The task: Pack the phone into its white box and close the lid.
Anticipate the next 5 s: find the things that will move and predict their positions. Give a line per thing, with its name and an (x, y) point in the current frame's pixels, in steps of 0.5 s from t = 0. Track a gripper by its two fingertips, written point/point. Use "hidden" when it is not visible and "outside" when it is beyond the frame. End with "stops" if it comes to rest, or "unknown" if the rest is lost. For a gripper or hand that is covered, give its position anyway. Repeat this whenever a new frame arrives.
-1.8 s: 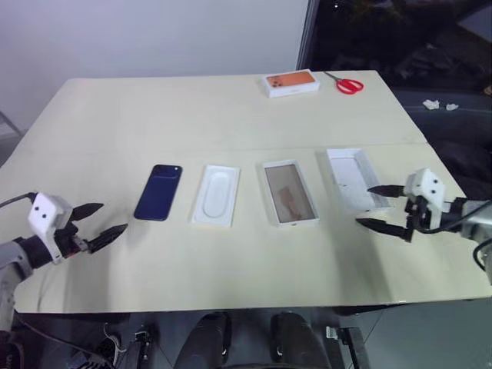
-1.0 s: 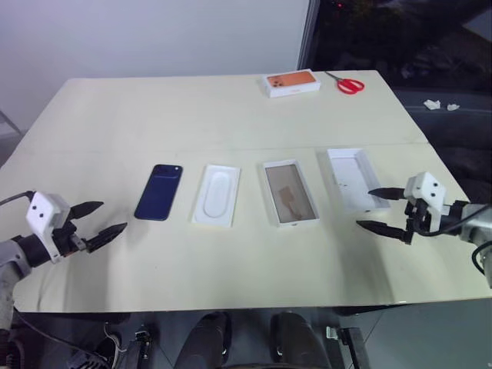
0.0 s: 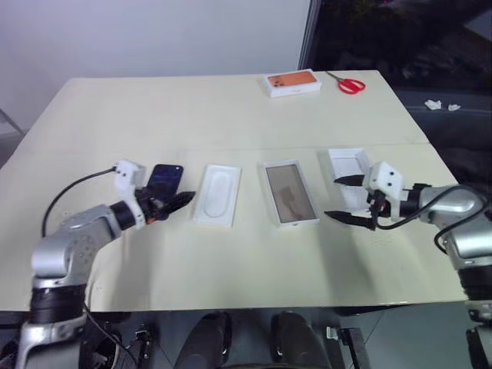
white insert tray: (216, 195) (216, 195) (224, 194) (222, 190) (220, 186) (220, 180) (224, 175) (227, 170) (238, 186) (247, 202) (246, 202)
white box base with brown interior: (291, 193) (292, 193) (293, 193) (292, 193) (292, 192) (287, 196) (271, 201) (255, 205) stops
left gripper: (172, 184)/(196, 192) (206, 194)/(217, 191) (211, 199)/(215, 197) (207, 195)/(211, 192) (203, 190)/(207, 187) (203, 186)/(206, 183) (206, 181)/(209, 178) (209, 176)/(212, 173) (221, 188)/(224, 185) (232, 198)/(236, 194) (221, 192)/(232, 185)
right gripper: (334, 181)/(324, 212) (318, 173)/(309, 207) (316, 173)/(307, 207) (306, 191)/(300, 219) (295, 209)/(293, 232) (289, 218)/(289, 230) (280, 211)/(278, 231) (270, 204)/(267, 233) (287, 193)/(282, 222) (292, 188)/(286, 217) (284, 185)/(277, 213)

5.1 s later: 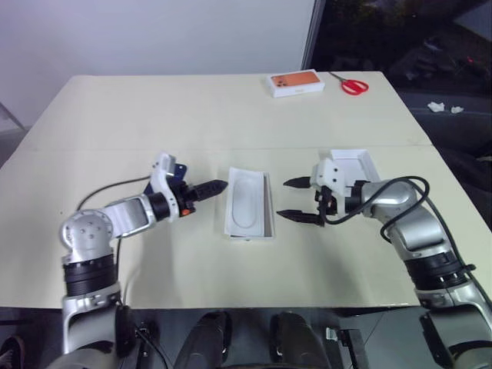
white insert tray: (245, 202) (244, 203) (246, 204) (249, 204) (250, 204) (250, 204) (249, 204) (264, 204) (279, 204) (291, 204) (288, 203)
white box base with brown interior: (252, 206) (251, 206) (251, 206) (251, 206) (251, 206) (251, 206) (249, 206) (264, 206) (279, 206) (291, 206) (288, 204)
left gripper: (218, 190)/(228, 183) (175, 182)/(200, 192) (178, 182)/(202, 194) (181, 182)/(204, 195) (183, 181)/(205, 197) (188, 184)/(210, 198) (212, 204)/(215, 206) (232, 203)/(235, 205) (252, 202)/(254, 204) (268, 201)/(270, 203) (261, 202)/(264, 204)
right gripper: (283, 184)/(276, 212) (241, 195)/(241, 198) (246, 203)/(246, 206) (252, 210)/(252, 213) (253, 212)/(253, 215) (245, 211)/(245, 214) (281, 192)/(281, 194) (292, 195)/(292, 198) (303, 199)/(303, 201) (311, 199)/(311, 201) (307, 197)/(307, 199)

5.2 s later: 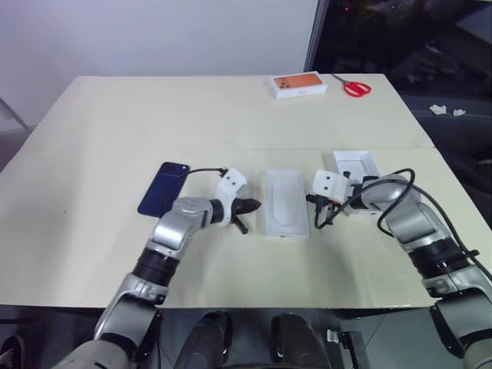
dark blue phone: (164, 189) (158, 190) (158, 190) (163, 192) (192, 195) (198, 196) (197, 191) (192, 198) (186, 192) (184, 195) (187, 199)
white insert tray: (287, 202) (282, 201) (281, 200) (282, 201) (284, 201) (284, 203) (281, 203) stops
white box base with brown interior: (287, 204) (282, 202) (281, 201) (282, 202) (284, 203) (284, 204) (281, 204) stops
white box lid with blue phone picture: (364, 183) (359, 181) (359, 181) (360, 181) (361, 183) (361, 184) (358, 184) (354, 182) (351, 181) (353, 180) (355, 181)
left gripper: (259, 202)/(261, 204) (193, 181)/(196, 183) (145, 197)/(154, 191) (152, 198)/(162, 191) (179, 200)/(187, 196) (186, 200)/(195, 194) (198, 204)/(208, 199) (200, 212)/(207, 208) (192, 208)/(198, 204) (193, 208)/(198, 205) (196, 212)/(202, 208)
right gripper: (306, 196)/(306, 198) (263, 176)/(263, 178) (210, 187)/(210, 189) (199, 197)/(199, 199) (205, 206)/(205, 209) (206, 206)/(206, 209) (207, 207)/(207, 210) (205, 208)/(205, 211) (211, 195)/(211, 198) (244, 207)/(243, 222) (273, 224)/(273, 243)

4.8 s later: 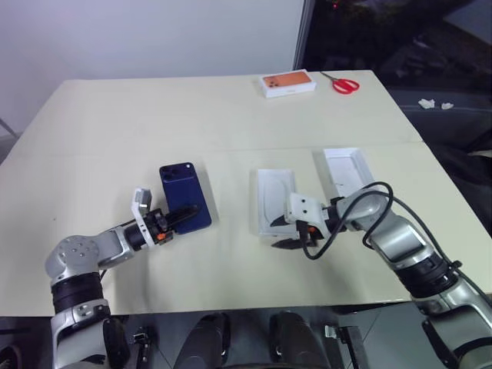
dark blue phone: (185, 198) (189, 200) (192, 201) (190, 192) (208, 189) (226, 186) (236, 187) (244, 191) (245, 196) (245, 196) (252, 195)
white insert tray: (278, 201) (281, 201) (277, 198) (245, 194) (244, 195) (243, 195) (242, 195) (244, 195) (246, 195) (246, 195) (252, 195)
white box base with brown interior: (278, 203) (281, 203) (277, 200) (245, 196) (244, 196) (243, 197) (242, 197) (244, 197) (246, 197) (246, 197) (253, 197)
white box lid with blue phone picture: (354, 180) (358, 181) (356, 181) (351, 180) (354, 180) (356, 181) (357, 181) (357, 181) (359, 181) (359, 181) (364, 182)
left gripper: (194, 211)/(200, 208) (199, 214)/(204, 210) (202, 214)/(208, 211) (199, 206)/(204, 202) (216, 204)/(221, 201) (232, 203)/(238, 200) (240, 199)/(250, 194) (239, 198)/(250, 188) (220, 190)/(231, 183) (197, 188)/(202, 185) (229, 197)/(232, 198)
right gripper: (270, 225)/(271, 245) (277, 222)/(277, 239) (279, 223)/(278, 232) (244, 218)/(243, 227) (257, 203)/(253, 220) (270, 187)/(263, 213) (275, 182)/(266, 211) (273, 183)/(264, 213) (273, 181)/(264, 211) (274, 180)/(267, 196) (272, 193)/(272, 195)

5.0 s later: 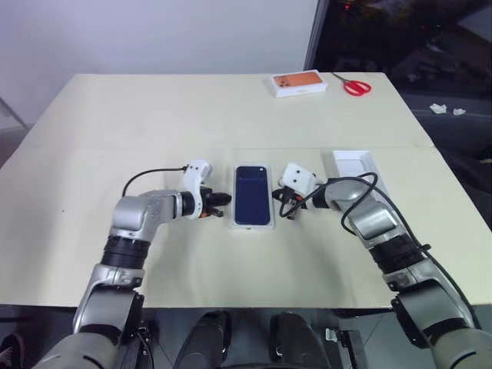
dark blue phone: (252, 195) (287, 193) (289, 192) (287, 191) (285, 190) (283, 190) (282, 190) (280, 189) stops
white insert tray: (252, 195) (287, 193) (289, 192) (287, 191) (285, 190) (283, 190) (282, 190) (280, 189) stops
white box base with brown interior: (253, 197) (288, 195) (290, 193) (288, 192) (286, 192) (284, 191) (283, 191) (281, 191) stops
white box lid with blue phone picture: (364, 182) (371, 186) (366, 184) (363, 182) (360, 181) (356, 179) (340, 174) (283, 155) (237, 149) (243, 168) (254, 178)
left gripper: (229, 197)/(232, 198) (265, 192)/(267, 194) (265, 192)/(268, 194) (233, 170)/(246, 185) (214, 181)/(227, 205) (214, 183)/(228, 211) (211, 179)/(228, 205) (202, 166)/(221, 188) (194, 160)/(215, 178) (222, 175)/(231, 182) (245, 180)/(249, 182)
right gripper: (272, 193)/(272, 195) (308, 192)/(308, 194) (316, 190)/(316, 192) (339, 168)/(323, 183) (343, 165)/(328, 199) (338, 173)/(324, 202) (327, 187)/(321, 192) (276, 173)/(271, 173) (235, 169)/(231, 165) (239, 187)/(231, 174) (266, 191)/(273, 174)

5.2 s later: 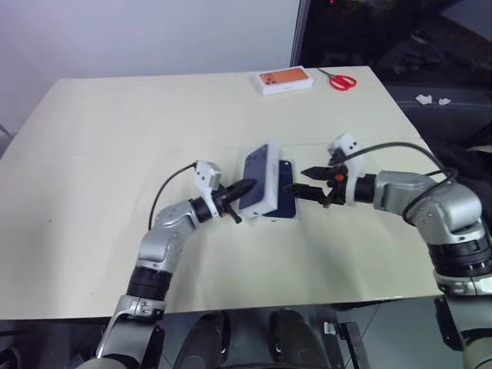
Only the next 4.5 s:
dark blue phone: (278, 189) (286, 190) (290, 191) (291, 191) hidden hidden hidden hidden hidden hidden
white insert tray: (278, 189) (286, 190) (290, 191) (291, 191) hidden hidden hidden hidden hidden hidden
white box base with brown interior: (279, 191) (286, 192) (290, 192) (292, 193) (292, 193) hidden hidden hidden hidden hidden
white box lid with blue phone picture: (259, 179) (271, 188) (275, 188) (284, 189) (294, 189) (299, 189) (303, 189) (304, 190) (294, 194) (298, 193)
left gripper: (253, 180)/(257, 181) (226, 172)/(229, 173) (244, 187)/(247, 189) (260, 187)/(263, 189) (268, 187)/(271, 189) (273, 185)/(276, 187) (279, 174)/(282, 176) (285, 146)/(289, 148) (284, 199)/(288, 201) (206, 181)/(221, 196)
right gripper: (283, 189)/(301, 172) (299, 177)/(296, 180) (298, 174)/(296, 177) (306, 177)/(305, 180) (315, 181)/(315, 183) (319, 181)/(319, 184) (321, 173)/(321, 176) (318, 147)/(317, 149) (304, 204)/(304, 206) (313, 175)/(304, 200)

